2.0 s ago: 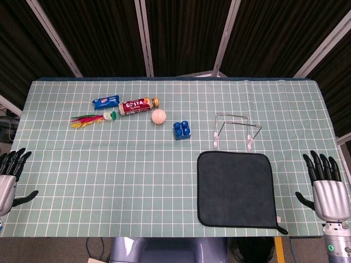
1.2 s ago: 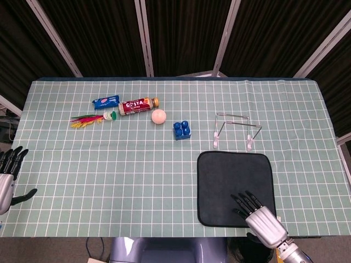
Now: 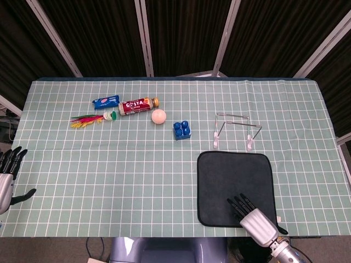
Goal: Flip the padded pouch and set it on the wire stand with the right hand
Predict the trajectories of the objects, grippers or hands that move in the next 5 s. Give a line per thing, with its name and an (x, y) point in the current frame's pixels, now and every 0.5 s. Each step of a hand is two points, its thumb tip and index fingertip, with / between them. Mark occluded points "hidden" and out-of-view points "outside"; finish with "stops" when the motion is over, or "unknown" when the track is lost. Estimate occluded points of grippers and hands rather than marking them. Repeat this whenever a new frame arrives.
grey and blue padded pouch: (236, 190) (236, 190) (236, 190) (236, 189) (235, 185) (235, 178) (235, 173) (235, 172) stops
right robot hand: (241, 224)/(233, 215) (240, 221)/(234, 215) (240, 219)/(235, 213) (239, 214)/(235, 209) (239, 197)/(235, 192) (240, 172)/(237, 166) (238, 160)/(236, 155) (238, 155)/(235, 151) (236, 152)/(234, 147) (237, 151)/(236, 146) (237, 153)/(234, 143)

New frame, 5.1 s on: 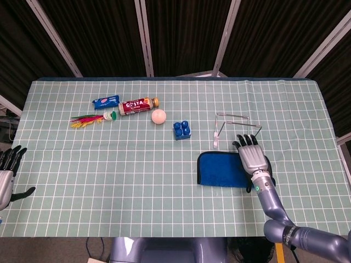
right robot hand: (237, 153)/(233, 143) (240, 168)/(233, 158) (246, 175)/(240, 165) (247, 177)/(243, 170) (247, 177)/(244, 172) (248, 176)/(245, 171) (256, 175)/(252, 168) (264, 177)/(262, 163) (267, 176)/(270, 153) (263, 173)/(270, 142) (241, 170)/(241, 140)

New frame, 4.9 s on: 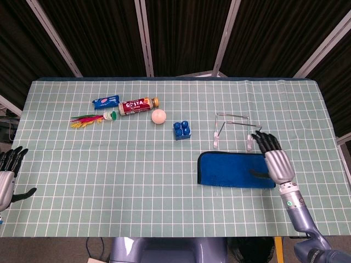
grey and blue padded pouch: (236, 170) (236, 170) (236, 170) (236, 170) (236, 170) (237, 169) (237, 169) (238, 169) (238, 170) (235, 169) (231, 161)
right robot hand: (250, 171)/(252, 135) (204, 165)/(198, 159) (201, 170)/(195, 164) (200, 172)/(194, 168) (199, 172)/(194, 169) (200, 170)/(196, 167) (202, 170)/(199, 167) (203, 170)/(200, 167) (205, 170)/(202, 167) (209, 166)/(205, 161) (227, 156)/(222, 143)

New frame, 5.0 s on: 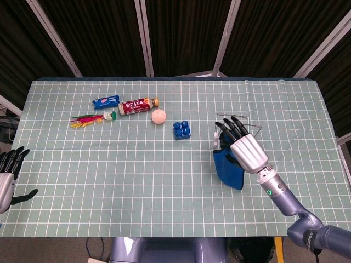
grey and blue padded pouch: (231, 161) (235, 148) (240, 146) (243, 148) (243, 138) (240, 129) (240, 125) (238, 120) (237, 118) (237, 122) (240, 135)
left robot hand: (37, 190)/(29, 150) (35, 192)/(24, 151) (31, 191)/(20, 150) (33, 191)/(21, 150) (31, 190)/(19, 149) (31, 188)/(21, 148) (32, 187)/(22, 147) (32, 187)/(22, 147) (33, 186)/(23, 147) stops
right robot hand: (227, 156)/(222, 143) (243, 142)/(242, 129) (254, 140)/(254, 126) (254, 136)/(256, 121) (255, 120)/(259, 107) (252, 108)/(255, 96) (253, 103)/(256, 92) (251, 97)/(254, 87) (244, 95)/(247, 85) (241, 98)/(244, 82) (241, 110)/(250, 74)

